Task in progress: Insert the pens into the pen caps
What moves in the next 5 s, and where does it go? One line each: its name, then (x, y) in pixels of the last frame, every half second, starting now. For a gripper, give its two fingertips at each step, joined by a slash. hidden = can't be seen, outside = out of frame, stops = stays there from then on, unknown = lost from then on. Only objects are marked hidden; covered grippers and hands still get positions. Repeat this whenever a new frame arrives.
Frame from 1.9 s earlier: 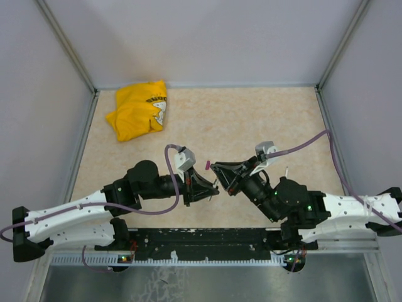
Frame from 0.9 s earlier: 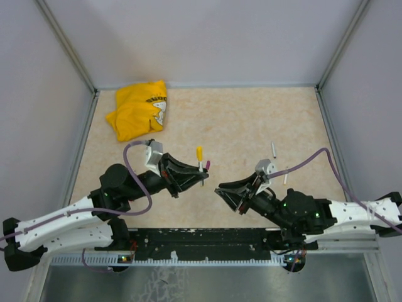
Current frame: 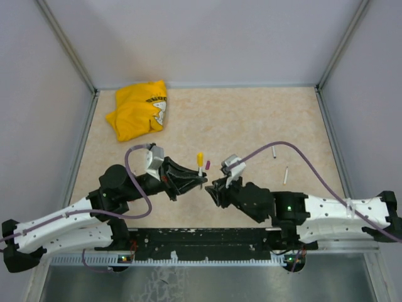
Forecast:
white pen with yellow end: (200, 174) (188, 155) (202, 154) (208, 157) (213, 160) (214, 158) (217, 157) (220, 157) (220, 161) (221, 160) (223, 149)
yellow pen cap: (200, 159) (189, 139) (204, 138) (211, 141) (216, 144) (217, 143) hidden hidden hidden hidden hidden
robot's left gripper: (207, 176)/(207, 176) (195, 158)/(195, 158) (208, 159)/(208, 159) (216, 162)/(216, 162) (218, 164)/(218, 164) (220, 162)/(220, 162) (220, 156)/(220, 156) (224, 157)/(224, 157) (225, 162)/(225, 162) (224, 164)/(224, 164) (228, 150)/(228, 150)
robot's right gripper: (206, 186)/(212, 182) (221, 148)/(227, 147) (228, 129)/(237, 125) (218, 130)/(225, 122) (210, 137)/(214, 130) (209, 136)/(210, 134) (210, 134)/(211, 132) (213, 136)/(214, 134) (213, 141)/(215, 139) (213, 144)/(215, 142) (216, 126)/(218, 125)

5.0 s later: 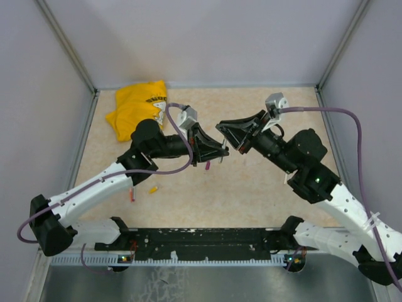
white pen with yellow end: (224, 148) (219, 131) (208, 128) (180, 128) (176, 147) stops
yellow pen cap: hidden (219, 113) (211, 111) (182, 114) hidden hidden hidden hidden (175, 136) stops
robot's left gripper: (228, 149)/(228, 149) (225, 133)/(225, 133) (212, 130)/(212, 130) (182, 133)/(182, 133) (176, 149)/(176, 149) (173, 149)/(175, 149) (172, 147)/(177, 147) (172, 137)/(177, 137) (157, 148)/(163, 147) (150, 154)/(158, 153) (136, 162)/(144, 159)
robot's right gripper: (216, 125)/(218, 123) (224, 128)/(230, 124) (233, 143)/(241, 140) (227, 165)/(238, 163) (226, 169)/(236, 167) (225, 171)/(236, 168) (225, 171)/(235, 169) (222, 168)/(232, 165) (215, 168)/(226, 166) (232, 158)/(243, 159) (230, 162)/(241, 162)

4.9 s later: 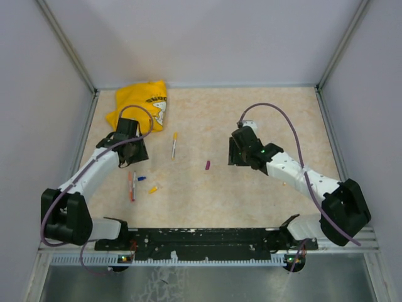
robot's left gripper: (139, 160)/(146, 158) (124, 169)/(130, 166) (127, 181)/(135, 176) (130, 185)/(137, 181) (131, 183)/(137, 180) stops
robot's right gripper: (230, 159)/(241, 159) (225, 165)/(235, 164) (225, 167)/(235, 166) stops

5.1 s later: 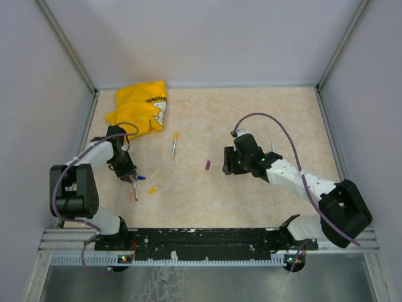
white pen with magenta end: (135, 186) (135, 186) (136, 185) (136, 184) (158, 165) (184, 142) (199, 137) (209, 139) (210, 135) (209, 130) (201, 127)
robot's left gripper: (132, 181)/(135, 180) (132, 182)/(136, 180) (133, 182)/(136, 181) (135, 181)/(135, 181) (144, 147)/(144, 147) (183, 131)/(183, 131) (205, 133)/(205, 133) (212, 136)/(212, 136) (210, 134)/(213, 135) (212, 136)/(215, 137) (214, 135)/(215, 135)
robot's right gripper: (224, 169)/(233, 168) (224, 169)/(233, 168) (224, 169)/(234, 168) (224, 169)/(233, 168) (224, 168)/(234, 167) (220, 151)/(231, 148) (211, 152)/(219, 148) (208, 154)/(213, 151) (208, 151)/(209, 151) (204, 143)/(205, 142) (204, 141)/(205, 141)

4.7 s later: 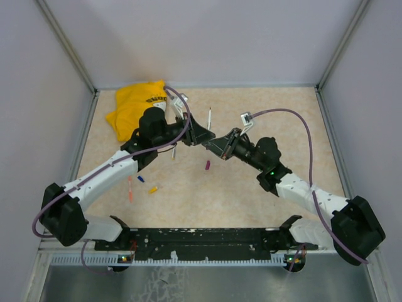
white pen with magenta end: (209, 128) (197, 126) (184, 124) (168, 127) (166, 126) (166, 126) (166, 126) (164, 126) stops
magenta pen cap: (208, 165) (208, 165) (208, 165) (208, 165) (209, 165) (211, 166) (211, 167) hidden (205, 187) (205, 187) hidden
robot's left gripper: (213, 135)/(215, 136) (212, 135)/(213, 135) (187, 129)/(187, 129) (171, 130)/(172, 130) (169, 131)/(170, 131) (170, 131)/(171, 131) (170, 131)/(171, 131) (166, 130)/(167, 130) stops
robot's right gripper: (204, 142)/(204, 141) (205, 142)/(209, 141) (214, 157)/(222, 157) (211, 151)/(221, 149) (207, 163)/(216, 162) (207, 166)/(214, 165) (209, 168)/(212, 167) (206, 186)/(208, 183) (203, 184)/(206, 179) (194, 181)/(200, 177) (193, 194)/(202, 190)

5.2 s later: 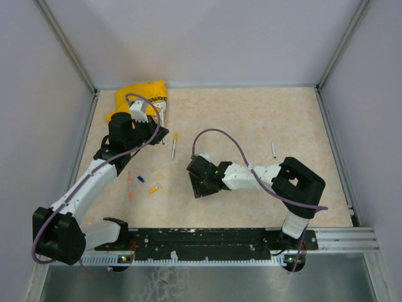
white pen with magenta end: (163, 126) (163, 126) (163, 126) (163, 126) (163, 126) (162, 126) (159, 126) (157, 126) (176, 134) (200, 146) (215, 158)
magenta pen cap: hidden hidden hidden (203, 184) (205, 184) hidden hidden hidden hidden (231, 137) (235, 132)
robot's left gripper: (166, 130)/(167, 130) (167, 130)/(167, 131) (167, 131)/(168, 131) (166, 130)/(167, 130) (166, 130)/(167, 130) (166, 130)/(167, 130) (166, 130)/(167, 130) (161, 128)/(162, 128) (178, 134)/(179, 134) (205, 151)/(206, 152) (221, 166)/(222, 166)
robot's right gripper: (196, 195)/(205, 193) (197, 192)/(207, 190) (200, 185)/(210, 183) (199, 183)/(208, 181) (205, 183)/(207, 182) (205, 184)/(209, 182) (206, 183)/(208, 182) (209, 170)/(211, 169) (212, 155)/(214, 155) (234, 135)/(235, 135) (235, 131)/(236, 131)

